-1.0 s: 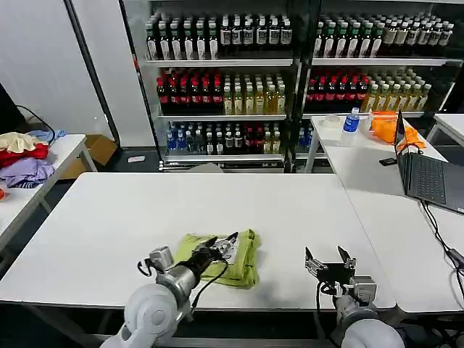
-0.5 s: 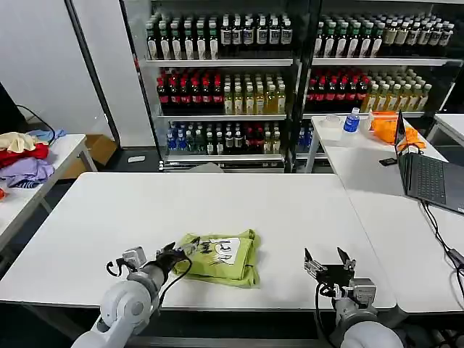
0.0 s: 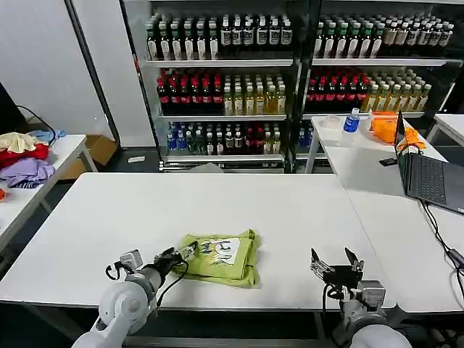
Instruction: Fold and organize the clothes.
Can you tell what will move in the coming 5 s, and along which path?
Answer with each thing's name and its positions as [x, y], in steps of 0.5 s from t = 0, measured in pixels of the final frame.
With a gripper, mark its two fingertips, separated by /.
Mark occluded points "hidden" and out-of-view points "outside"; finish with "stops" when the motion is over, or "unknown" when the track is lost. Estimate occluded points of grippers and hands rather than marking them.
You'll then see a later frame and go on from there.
green folded T-shirt: [218, 258] [196, 249] [174, 240] [152, 231] [149, 234] [146, 237] [158, 242] [181, 248] [185, 250] stops
robot's left gripper: [181, 250]/[194, 246] [193, 253]/[193, 253] [194, 252]/[194, 252] [135, 214]/[135, 213] [95, 191]/[96, 190] [145, 223]/[146, 223] [184, 236]/[185, 237] [215, 231]/[239, 240] [186, 224]/[213, 226] [129, 227]/[157, 224] [114, 231]/[143, 226]
robot's right gripper: [312, 247]/[340, 246] [314, 247]/[342, 247] [316, 248]/[344, 248] [316, 243]/[345, 243] [312, 248]/[341, 248] [318, 251]/[347, 252] [320, 250]/[349, 251] [309, 246]/[337, 246] [263, 236]/[288, 238] [216, 235]/[238, 240] [222, 241]/[222, 241]

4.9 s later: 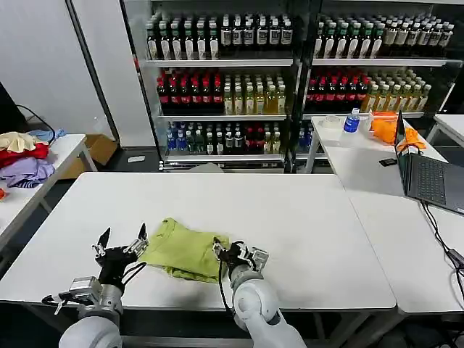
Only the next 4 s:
green folded T-shirt: [186, 252] [188, 250] [194, 246] [224, 235] [244, 227] stops
robot's left gripper: [115, 230]/[144, 226] [111, 231]/[140, 226] [110, 231]/[139, 227] [118, 232]/[146, 227] [125, 233]/[153, 229] [126, 234]/[154, 230] [138, 229]/[166, 229] [153, 230]/[180, 233] [156, 233]/[183, 237]
robot's right gripper: [222, 242]/[222, 242] [222, 238]/[222, 238] [225, 224]/[225, 224] [243, 213]/[243, 213] [267, 210]/[288, 207] [280, 198]/[302, 194] [298, 217]/[325, 213] [317, 233]/[349, 230] [323, 237]/[356, 234]

